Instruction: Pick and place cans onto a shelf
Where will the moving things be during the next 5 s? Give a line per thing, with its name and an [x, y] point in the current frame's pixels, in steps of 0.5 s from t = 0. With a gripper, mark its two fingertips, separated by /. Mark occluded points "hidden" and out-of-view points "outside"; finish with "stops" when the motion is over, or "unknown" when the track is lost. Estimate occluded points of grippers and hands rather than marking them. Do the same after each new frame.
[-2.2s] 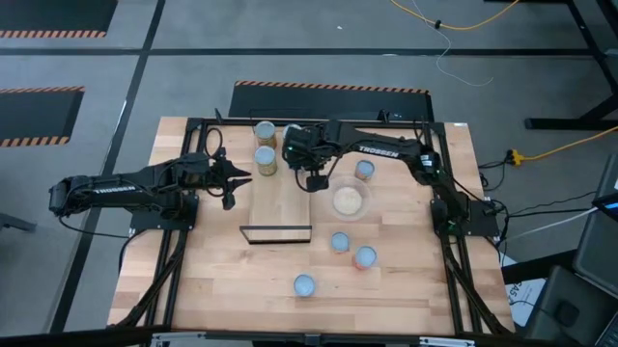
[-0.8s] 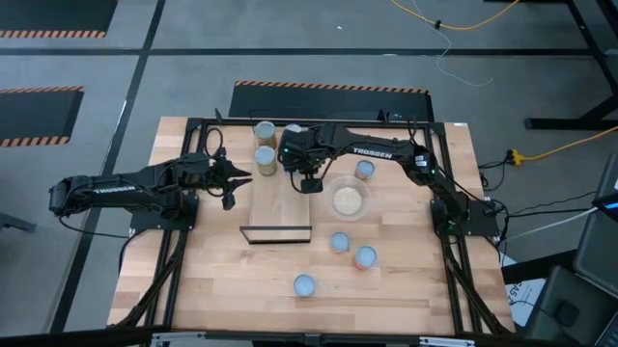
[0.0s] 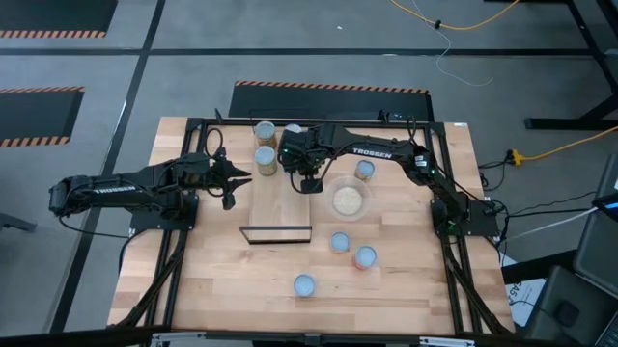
robot's right gripper: [303, 170]/[303, 168] [301, 169]/[301, 166] [301, 170]/[301, 165] [316, 165]/[315, 160] [312, 162]/[309, 157] [308, 166]/[304, 162] [306, 168]/[302, 164] [306, 166]/[303, 162] [302, 164]/[300, 162] stops

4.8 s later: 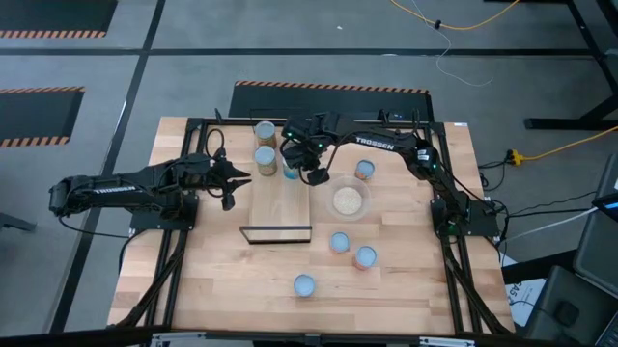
robot's right gripper: [300, 168]/[298, 165] [299, 168]/[298, 165] [295, 168]/[294, 165] [293, 167]/[292, 164] [292, 167]/[292, 163] [293, 161]/[293, 158] [303, 154]/[303, 151] [330, 149]/[330, 145] [355, 160]/[356, 156] [368, 169]/[369, 164] [372, 177]/[378, 158]

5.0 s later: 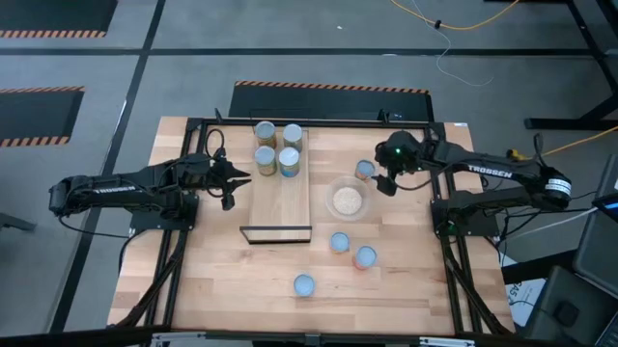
short can with orange label: [364, 171] [364, 171] [364, 171] [364, 171] [364, 170] [366, 168] [368, 167] [368, 164] [361, 156] [342, 166] [316, 184]
robot's right gripper: [372, 177]/[378, 158] [373, 182]/[372, 161] [372, 184]/[370, 167] [371, 181]/[370, 170] [371, 181]/[370, 170] [372, 179]/[373, 168] [370, 173]/[371, 170] [370, 171]/[370, 171] [366, 165]/[366, 165] [344, 170]/[344, 170] [318, 196]/[317, 195]

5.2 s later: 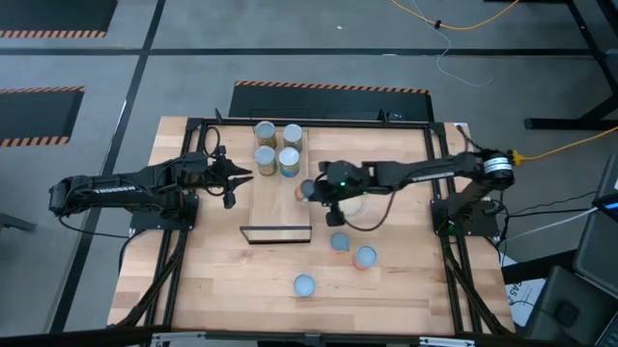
short can with orange label: [305, 191] [299, 193] [294, 195] stops
robot's right gripper: [309, 200]/[309, 199] [294, 204]/[294, 203] stops

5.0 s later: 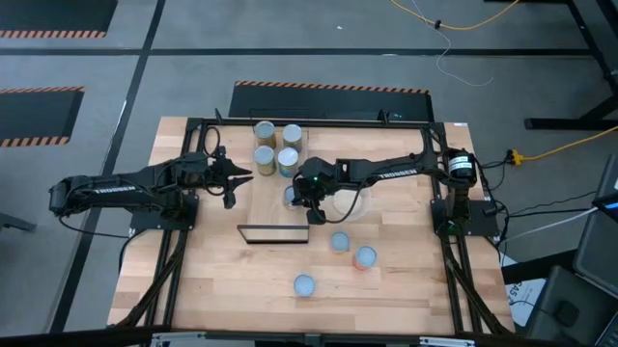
robot's left gripper: [253, 173]/[254, 177] [253, 173]/[254, 177] [253, 173]/[254, 177] [253, 173]/[254, 177] [253, 173]/[254, 177] [257, 166]/[258, 170] [283, 168]/[283, 173] [299, 180]/[299, 184] [296, 201]/[295, 205] [291, 199]/[290, 203] [291, 198]/[290, 202]
robot's right gripper: [293, 205]/[292, 203] [293, 201]/[293, 201] [294, 206]/[292, 196] [297, 206]/[294, 192] [328, 201]/[325, 187] [361, 209]/[359, 195] stops

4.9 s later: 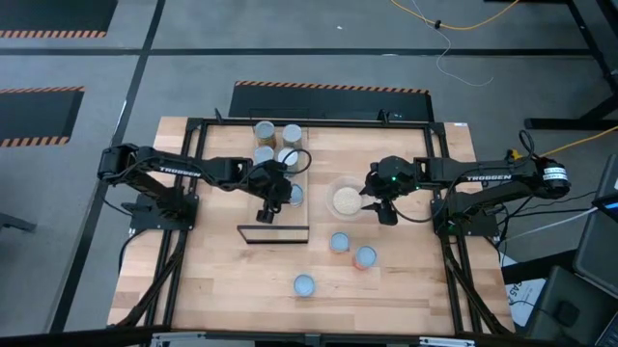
short can with orange label: [294, 195] [294, 195] [290, 194] [276, 192] [264, 191] stops
robot's left gripper: [291, 198]/[290, 202] [294, 200]/[292, 205] [291, 201]/[291, 201] [274, 197]/[274, 198] [264, 197]/[264, 197] [265, 196]/[264, 198] [265, 194]/[264, 197] [265, 193]/[264, 197] [264, 190]/[263, 193] [251, 184]/[251, 188] [249, 186]/[249, 190]
robot's right gripper: [362, 209]/[360, 195] [362, 209]/[360, 195] [362, 209]/[360, 195] [361, 209]/[359, 195] [361, 209]/[359, 195] [361, 208]/[359, 195] [361, 208]/[359, 195] [361, 208]/[359, 195] [361, 208]/[359, 195] [360, 214]/[361, 203] [369, 236]/[375, 228]

